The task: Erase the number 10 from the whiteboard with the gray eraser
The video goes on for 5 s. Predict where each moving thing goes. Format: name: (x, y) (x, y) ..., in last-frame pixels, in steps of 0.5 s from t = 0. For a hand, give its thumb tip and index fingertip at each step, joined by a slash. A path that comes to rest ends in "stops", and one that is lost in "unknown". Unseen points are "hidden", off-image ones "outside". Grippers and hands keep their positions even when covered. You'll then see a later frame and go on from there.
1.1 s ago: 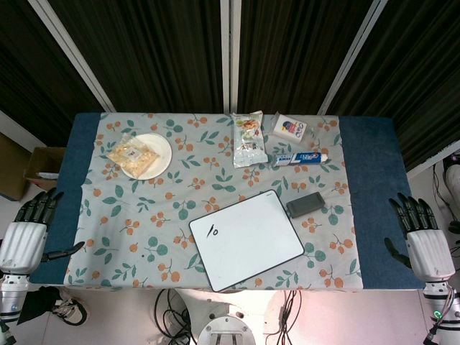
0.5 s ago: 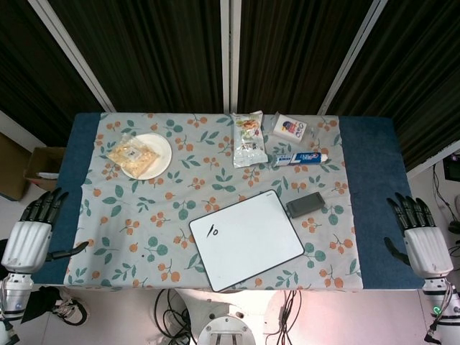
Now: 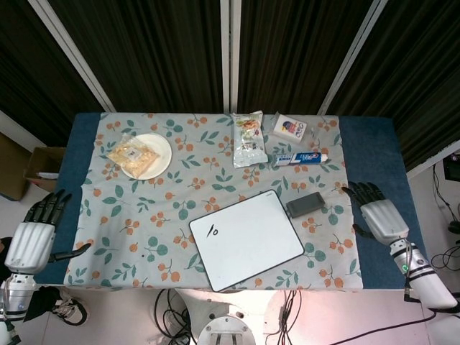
gray eraser: (305, 205) (305, 205) (305, 205) (305, 205) (305, 205) (297, 206) (257, 222) (225, 236) (208, 236) (207, 221) (223, 231)
left robot hand: (91, 244)/(71, 194) (96, 246)/(78, 196) (95, 245)/(78, 196) (93, 243)/(75, 195) (92, 243)/(73, 194) (90, 243)/(71, 194) (87, 241)/(69, 193) (80, 242)/(62, 193) (72, 244)/(52, 194) stops
right robot hand: (354, 226)/(342, 188) (328, 217)/(312, 184) (313, 215)/(298, 187) (307, 214)/(294, 192) (305, 213)/(295, 195) (298, 215)/(287, 196) (262, 230)/(247, 212) (230, 243)/(213, 227) (214, 244)/(196, 229) (212, 228)/(195, 213) (228, 238)/(209, 223)

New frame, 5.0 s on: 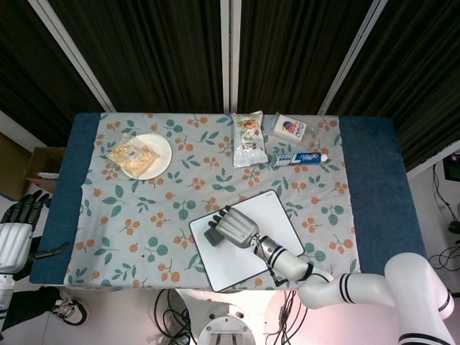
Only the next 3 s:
gray eraser: (223, 231) (210, 231) (208, 218) (239, 196) (315, 196) (333, 205) (332, 208)
right robot hand: (228, 238)/(209, 223) (215, 239)/(197, 223) (213, 227)/(195, 210) (243, 205)/(229, 187) (316, 206)/(306, 186) (333, 218)/(320, 188) (360, 225)/(352, 186)

